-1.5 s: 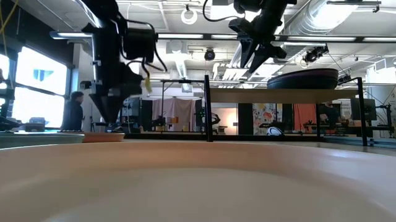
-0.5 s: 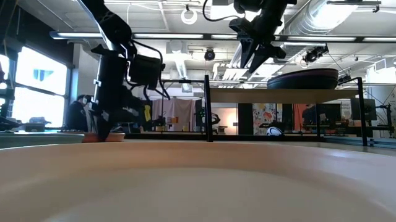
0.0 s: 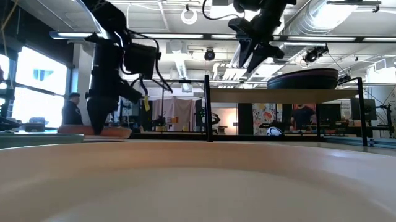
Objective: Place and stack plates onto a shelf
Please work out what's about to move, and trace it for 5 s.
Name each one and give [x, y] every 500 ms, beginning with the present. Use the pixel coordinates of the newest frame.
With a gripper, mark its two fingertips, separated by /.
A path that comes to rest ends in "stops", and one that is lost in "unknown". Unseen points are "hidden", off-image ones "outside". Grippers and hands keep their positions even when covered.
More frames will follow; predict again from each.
orange plate: [94, 132] [114, 107] [135, 82] [155, 57] [172, 42] [178, 33] [179, 33] [181, 32] [184, 34] [190, 40] [210, 57]
robot's left gripper: [98, 133]/[98, 133] [107, 102]/[107, 102] [116, 75]/[116, 75] [133, 66]/[133, 66] [149, 54]/[148, 55] [156, 46]/[156, 47] [158, 44]/[158, 44] [160, 44]/[159, 45] [162, 47]/[160, 52] [161, 37]/[163, 43] [157, 36]/[160, 40]
robot's right gripper: [241, 68]/[248, 72] [219, 54]/[225, 60] [198, 22]/[201, 30] [202, 19]/[207, 25] [205, 25]/[211, 31] [205, 26]/[211, 32] [205, 33]/[208, 36] [206, 35]/[207, 35] [207, 37]/[207, 37] [215, 45]/[215, 45] [233, 56]/[233, 56]

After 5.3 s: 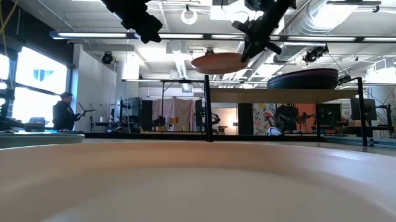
orange plate: [220, 64] [239, 72] [239, 81] stops
robot's left gripper: [157, 36]/[161, 40] [157, 37]/[161, 40] [157, 37]/[161, 40] [157, 37]/[161, 40] [156, 37]/[160, 41] [154, 41]/[158, 45] [153, 44]/[156, 48] [155, 48]/[159, 52] stops
robot's right gripper: [242, 62]/[242, 62] [259, 71]/[259, 71] [258, 79]/[258, 79] [255, 78]/[257, 79] [259, 71]/[261, 73] [290, 48]/[291, 52] [377, 63]/[373, 68] outside outside outside outside

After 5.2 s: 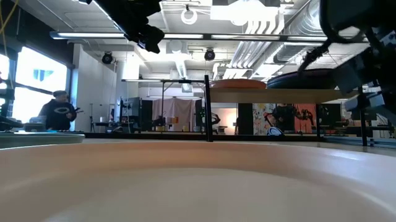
beige plate: hidden hidden hidden [383, 131] [340, 108] [273, 74] [233, 56] [235, 62] [236, 68] [237, 73] [238, 77]
robot's right gripper: outside outside outside [381, 121]/[381, 121] [324, 90]/[324, 90] [263, 59]/[263, 59] [254, 54]/[254, 54] [260, 58]/[260, 58] [261, 69]/[261, 69] [260, 76]/[260, 76] [256, 74]/[259, 75]

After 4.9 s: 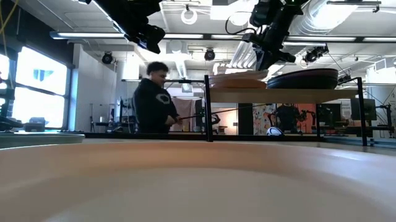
robot's left gripper: [156, 49]/[160, 52] [156, 49]/[160, 52] [156, 49]/[160, 52] [156, 49]/[160, 52] [156, 49]/[160, 52] [155, 50]/[159, 53] [129, 85]/[133, 86] [104, 93]/[110, 91] [77, 112]/[85, 111] [55, 134]/[64, 135] [46, 148]/[54, 149]
robot's right gripper: [257, 74]/[258, 75] [255, 73]/[258, 75] [246, 66]/[250, 69] [255, 81]/[259, 83] [261, 85]/[265, 86] [262, 84]/[266, 85] [254, 69]/[257, 71] [247, 67]/[250, 69] stops

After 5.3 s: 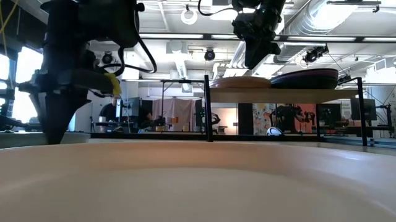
pale green plate: [34, 141] [57, 128] [91, 113] [123, 95] [141, 78] [160, 62] [175, 49] [178, 48] [181, 47] [184, 47] [187, 47]
robot's left gripper: [54, 145]/[54, 145] [66, 125]/[66, 125] [79, 109]/[79, 109] [101, 99]/[101, 99] [126, 76]/[126, 77] [150, 61]/[150, 61] [153, 59]/[152, 60] [147, 61]/[147, 61] [155, 60]/[155, 60] [159, 57]/[159, 58] [161, 56]/[160, 57]
robot's right gripper: [248, 67]/[250, 69] [243, 66]/[246, 68] [234, 62]/[239, 66] [208, 42]/[213, 48] [202, 34]/[207, 40] [206, 40]/[212, 46] [207, 41]/[213, 48] [207, 41]/[213, 48] [206, 40]/[212, 47] [211, 46]/[214, 49] [213, 48]/[213, 48]

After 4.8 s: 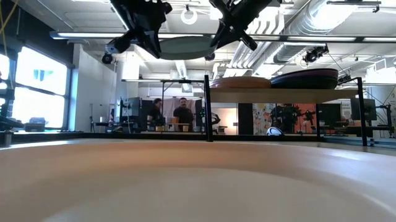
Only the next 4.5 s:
pale green plate: [186, 47] [188, 47] [192, 48] [204, 51] [227, 61] [238, 70] [239, 75] [239, 77] stops
robot's left gripper: [160, 57]/[160, 57] [163, 55]/[160, 58] [165, 48]/[162, 54] [160, 51]/[162, 55] [160, 52]/[162, 55] [159, 54]/[162, 56] [159, 54]/[162, 56] [159, 54]/[162, 56] [159, 54]/[162, 57] [151, 63]/[154, 65]
robot's right gripper: [212, 47]/[213, 48] [215, 50]/[215, 50] [217, 53]/[217, 53] [227, 53]/[227, 53] [253, 62]/[253, 62] [262, 73]/[262, 73] [263, 75]/[263, 75] [261, 75]/[264, 76] [256, 70]/[259, 72] [255, 51]/[259, 55]

